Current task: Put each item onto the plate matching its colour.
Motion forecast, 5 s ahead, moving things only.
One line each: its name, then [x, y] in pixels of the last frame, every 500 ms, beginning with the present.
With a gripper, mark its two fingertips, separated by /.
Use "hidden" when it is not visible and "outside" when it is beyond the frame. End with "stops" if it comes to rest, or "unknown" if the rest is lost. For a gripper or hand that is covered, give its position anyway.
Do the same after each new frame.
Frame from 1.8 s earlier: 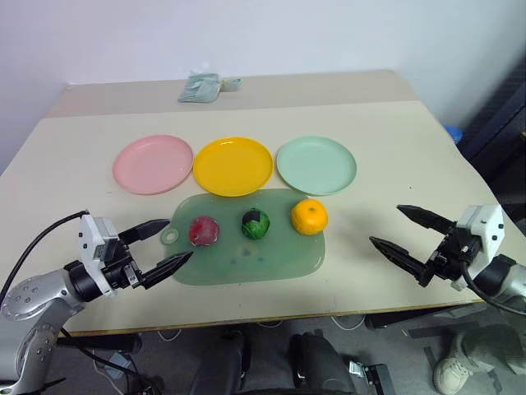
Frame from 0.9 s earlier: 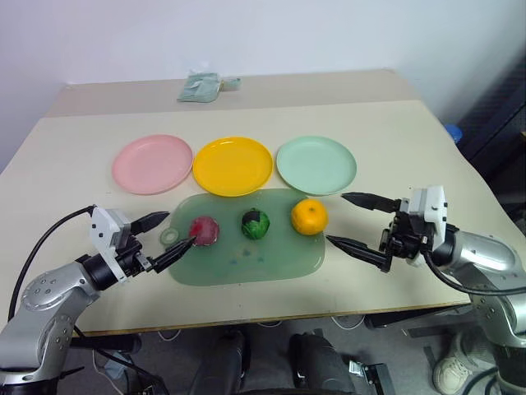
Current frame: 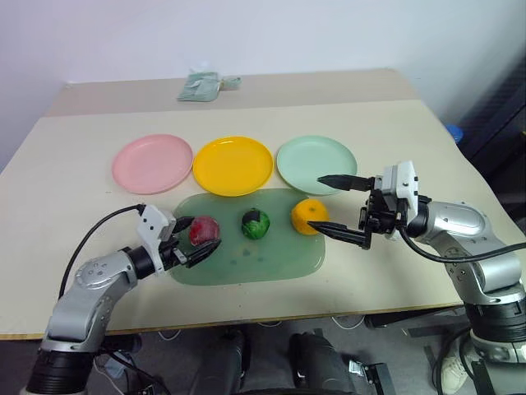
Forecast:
red round fruit: [204, 231] [192, 220] [156, 160] hidden hidden [135, 174] [132, 174] [131, 174] [133, 174] [128, 176] [129, 176]
green toy cabbage: [255, 224] [255, 224] [257, 223] [258, 223] [254, 224] [248, 225] [247, 225] [247, 225] [263, 165] [297, 122] [307, 145]
left gripper: [195, 217]/[221, 239] [186, 206]/[209, 217] [146, 151]/[169, 150] [128, 136]/[162, 132] [148, 168]/[175, 178] [177, 208]/[190, 236] [155, 229]/[161, 268] [154, 233]/[159, 276] [164, 220]/[176, 258] [183, 195]/[204, 226] [199, 191]/[221, 221]
right gripper: [317, 179]/[307, 222] [319, 174]/[307, 217] [320, 162]/[305, 202] [318, 150]/[300, 188] [297, 158]/[277, 196] [271, 172]/[250, 210] [248, 190]/[233, 226] [246, 204]/[233, 231] [265, 148]/[251, 166] [301, 108]/[285, 122] [321, 128]/[302, 144]

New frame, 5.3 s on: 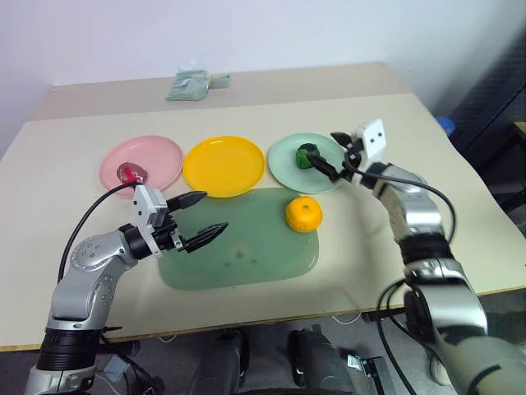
red round fruit: [131, 174] [140, 172] [146, 170] [148, 170] [146, 170] [135, 174] [140, 172] [140, 172] [139, 172] [135, 174] [131, 175]
green toy cabbage: [307, 156] [313, 155] [318, 157] [320, 157] [318, 157] [307, 156] [312, 156] [312, 156] [312, 156] [308, 155] [306, 155]
orange: [304, 214] [308, 214] [313, 215] [315, 215] [313, 215] [304, 214] [308, 214] [306, 215] [295, 206] [251, 160] [243, 165]
left gripper: [207, 193]/[228, 223] [240, 191]/[254, 222] [272, 191]/[280, 225] [296, 194]/[302, 229] [299, 192]/[307, 228] [241, 189]/[253, 221] [212, 210]/[221, 247] [199, 217]/[207, 258] [185, 220]/[197, 260] [172, 207]/[202, 225] [175, 200]/[206, 218]
right gripper: [330, 134]/[307, 154] [370, 179]/[341, 203] [409, 217]/[373, 244] [424, 230]/[385, 258] [412, 223]/[375, 252] [367, 201]/[334, 230] [341, 198]/[314, 224] [325, 199]/[302, 223] [303, 191]/[283, 213] [257, 146]/[237, 169] [281, 158]/[260, 182]

